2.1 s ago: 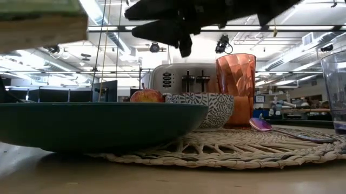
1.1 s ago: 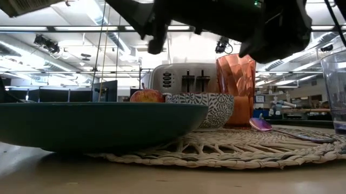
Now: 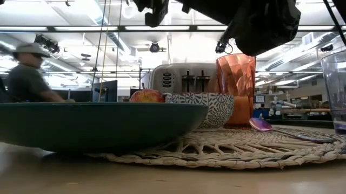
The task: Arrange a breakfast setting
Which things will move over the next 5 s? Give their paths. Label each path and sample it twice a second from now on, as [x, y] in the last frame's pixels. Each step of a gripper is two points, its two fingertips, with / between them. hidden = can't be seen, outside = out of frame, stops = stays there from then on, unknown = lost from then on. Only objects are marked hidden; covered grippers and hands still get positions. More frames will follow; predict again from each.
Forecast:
robot's left gripper: outside outside outside outside outside outside outside outside outside outside [110, 6]/outside

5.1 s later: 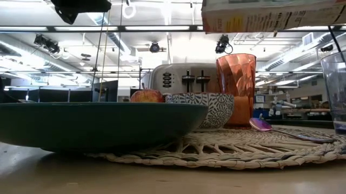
panda cereal box: [270, 14] [270, 21] [270, 29] [269, 39] [264, 37] [263, 33] [265, 31] [264, 29] [262, 28] [262, 28] [258, 23]

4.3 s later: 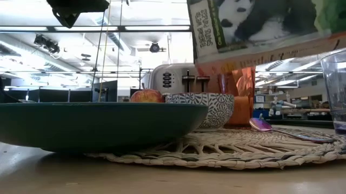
panda cereal box: [263, 30] [259, 25] [255, 21] [255, 20] [259, 26] [255, 35] [252, 36] [250, 37] [250, 34] [259, 35] [267, 36]
robot's left gripper: [108, 7]/outside [109, 4]/outside [109, 3]/outside outside outside outside outside outside outside outside outside

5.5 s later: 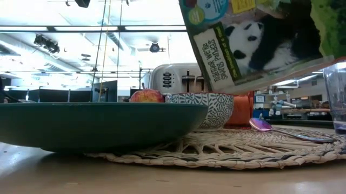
panda cereal box: [263, 38] [262, 35] [263, 36] [267, 36] [271, 33] [274, 25] [271, 20] [226, 5] hidden hidden hidden

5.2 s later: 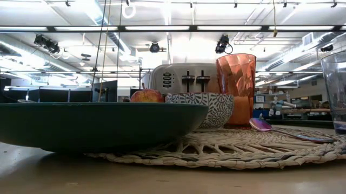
panda cereal box: hidden hidden hidden hidden hidden hidden hidden hidden [108, 29] [94, 60] [87, 78]
robot's left gripper: outside outside outside outside outside outside outside outside outside [87, 57]/[93, 57] [79, 74]/[86, 74]

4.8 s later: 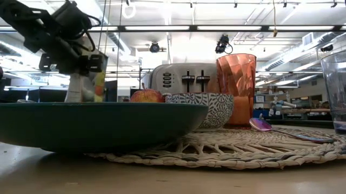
robot's left gripper: [83, 71]/[89, 71] [80, 77]/[93, 78] [74, 71]/[88, 73] [71, 53]/[85, 53] [86, 7]/outside outside [118, 18]/[111, 1] [113, 18]/[112, 16] [101, 31]/[101, 31] [90, 33]/[90, 33] [93, 39]/[93, 39]
robot's right gripper: outside outside outside outside outside outside outside/[252, 1] [266, 13]/[265, 13] [274, 31]/[274, 31] [278, 43]/[278, 43] [274, 47]/[273, 48]

